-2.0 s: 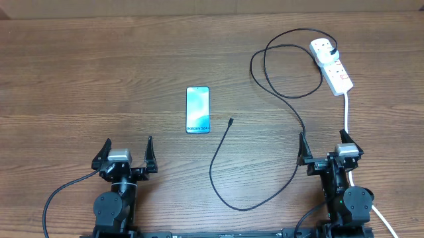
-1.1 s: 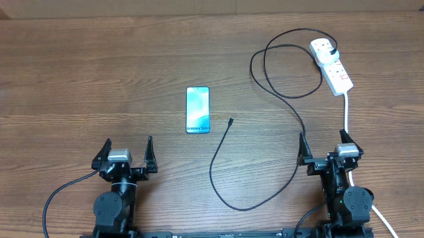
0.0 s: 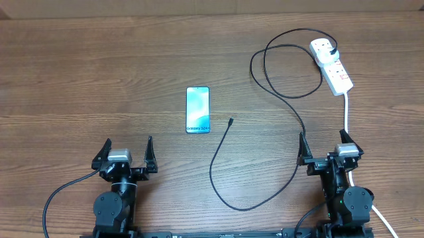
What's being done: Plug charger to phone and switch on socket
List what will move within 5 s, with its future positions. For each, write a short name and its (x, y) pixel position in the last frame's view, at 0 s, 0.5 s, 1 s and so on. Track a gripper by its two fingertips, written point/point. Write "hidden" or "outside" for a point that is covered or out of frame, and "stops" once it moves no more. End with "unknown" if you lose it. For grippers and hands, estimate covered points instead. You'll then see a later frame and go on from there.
robot's left gripper: (111, 140)/(147, 139) (111, 140)/(147, 139) (111, 140)/(147, 139) (111, 140)/(147, 139) (147, 141)/(175, 149) (154, 136)/(179, 156) (99, 145)/(142, 146) (124, 110)/(163, 108) (111, 115)/(150, 102) (125, 106)/(161, 93) (167, 104)/(200, 95)

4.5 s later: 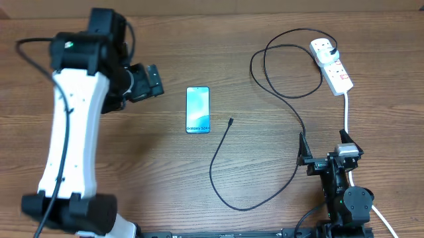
robot's left gripper: (125, 106)/(161, 93) (167, 104)/(200, 95) (178, 105)/(208, 101) (180, 107)/(210, 104) (183, 103)/(212, 100) (183, 103)/(212, 101) (183, 107)/(212, 106) stops

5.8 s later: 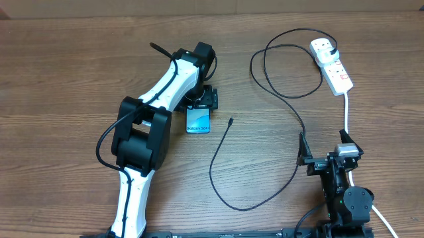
blue-screen smartphone: (198, 110) (198, 110) (199, 110) (199, 110) (202, 110) (204, 110) (215, 97) (217, 79) (216, 70) stops
robot's left gripper: (185, 111)/(211, 110) (187, 111)/(211, 110) (188, 111)/(210, 110) (188, 112)/(210, 111) (189, 117)/(209, 116) (195, 113)/(215, 108) (210, 102)/(223, 88) (217, 83)/(220, 63) (214, 78)/(216, 57) stops
robot's right gripper: (304, 134)/(341, 131) (304, 134)/(341, 131) (304, 134)/(341, 131) (304, 134)/(341, 131) (304, 134)/(341, 131) (304, 134)/(341, 131) (304, 134)/(341, 131) (304, 134)/(341, 131) (304, 134)/(341, 130) (270, 173)/(298, 139) (295, 138)/(331, 116)

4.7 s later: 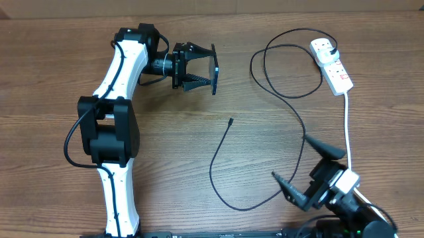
robot's right gripper: (277, 169)/(307, 135) (288, 123)/(318, 106) (252, 106)/(276, 104) (215, 94)/(249, 87) (206, 84)/(240, 81) (209, 76)/(237, 78) (212, 76)/(234, 77) (212, 79)/(227, 80) (208, 82)/(220, 81) (210, 82)/(219, 81) (213, 81)/(220, 80)

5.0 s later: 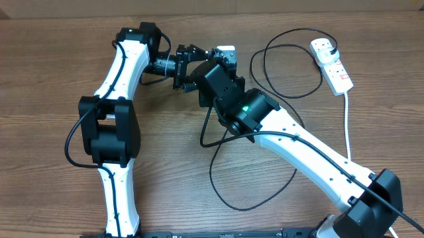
blue-screen smartphone: (213, 73) (213, 73) (213, 72) (213, 71) (213, 71) hidden (270, 47) (264, 47) (260, 49) (240, 53) (234, 57)
robot's left gripper: (213, 81)/(216, 60) (213, 81)/(216, 60) (213, 80)/(216, 60) (213, 80)/(216, 58) (212, 74)/(216, 49) (188, 56)/(195, 39) (144, 86)/(179, 76) (187, 79)/(213, 60) (211, 66)/(222, 34) (217, 67)/(223, 36) (220, 62)/(224, 35)
robot's right gripper: (213, 81)/(220, 80) (214, 81)/(219, 81) (215, 80)/(221, 80) (219, 81)/(219, 81) (227, 79)/(227, 79) (251, 63)/(251, 63) (276, 50)/(276, 50) (268, 51)/(268, 51) (266, 52)/(266, 52) (243, 55)/(243, 55) (240, 59)/(240, 59)

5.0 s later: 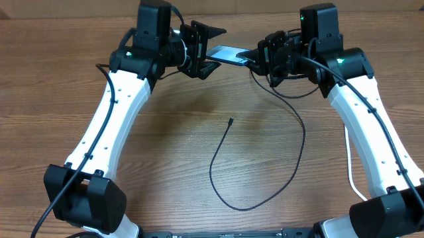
blue-screen smartphone: (234, 57) (233, 55) (229, 56) (227, 56) (227, 55) (226, 54) (218, 55) (190, 62) (168, 69) (164, 85) (164, 86)
robot's left gripper: (220, 62)/(224, 35) (221, 63)/(225, 35) (222, 60)/(224, 39) (222, 58)/(224, 40) (223, 57)/(224, 42) (223, 54)/(224, 46) (224, 51)/(224, 51) (194, 52)/(194, 51) (167, 67)/(167, 67) (166, 82)/(166, 81) (165, 83)/(166, 83)
robot's right gripper: (240, 59)/(240, 59) (237, 57)/(237, 57) (235, 58)/(235, 58) (231, 60)/(231, 60) (231, 59)/(231, 59) (231, 57)/(231, 60) (229, 49)/(232, 69) (231, 48)/(243, 83) (246, 77)/(274, 95) (232, 110)/(259, 119) (226, 121)/(242, 127)

